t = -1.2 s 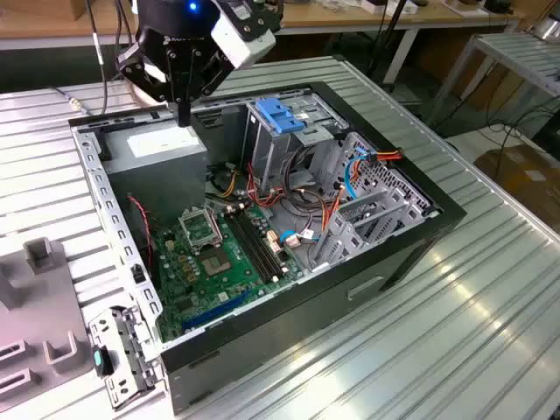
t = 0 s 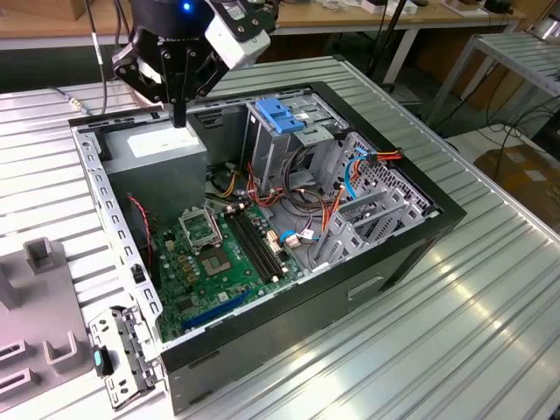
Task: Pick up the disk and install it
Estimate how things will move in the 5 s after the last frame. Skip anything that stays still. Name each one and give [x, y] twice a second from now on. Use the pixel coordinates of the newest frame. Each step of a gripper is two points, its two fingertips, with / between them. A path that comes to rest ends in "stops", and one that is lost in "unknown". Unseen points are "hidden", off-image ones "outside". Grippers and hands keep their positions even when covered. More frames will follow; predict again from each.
gripper: [182, 127]/[182, 127] [179, 128]/[179, 128] [176, 128]/[176, 128] [173, 129]/[173, 129] [171, 129]/[171, 129] [169, 130]/[168, 130] [167, 130]/[166, 130] [165, 131]/[165, 131] [164, 131]/[164, 131] stops

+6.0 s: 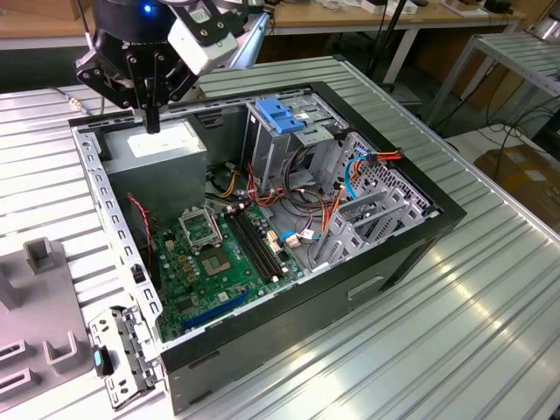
gripper: [157, 133]/[156, 133] [155, 133]/[155, 133] [153, 134]/[152, 134] [150, 135]/[149, 135] [145, 136]/[145, 136] [139, 137]/[139, 137] [133, 139]/[132, 139] [127, 140]/[127, 140] [122, 142]/[122, 142] [114, 144]/[113, 144] [109, 145]/[109, 145]

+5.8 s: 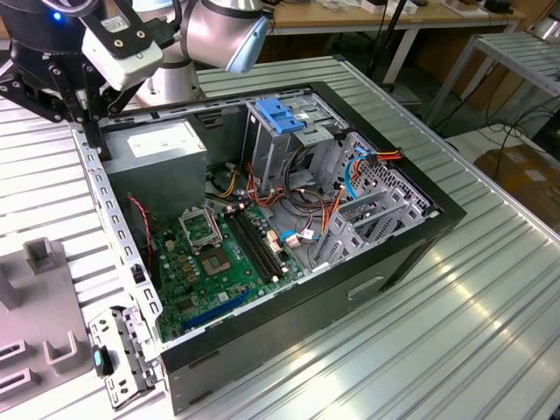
gripper: [101, 148]/[100, 148] [94, 149]/[94, 149] [89, 151]/[88, 151] [84, 152]/[84, 152] [79, 154]/[78, 154] [70, 156]/[69, 156] [58, 159]/[57, 159] [45, 160]/[44, 160] [37, 157]/[36, 157] [34, 156]/[34, 157] [31, 157]/[30, 157]

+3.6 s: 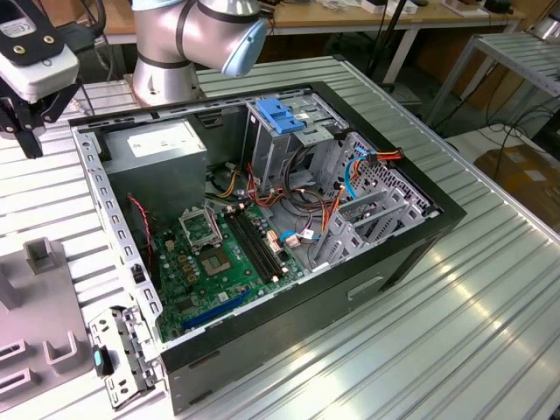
gripper: [42, 159]/[41, 159] [36, 156]/[35, 156] [34, 156]/[34, 157] [29, 157]/[29, 157] [16, 160]/[16, 160] [9, 162]/[8, 162] [0, 163]/outside outside outside outside outside

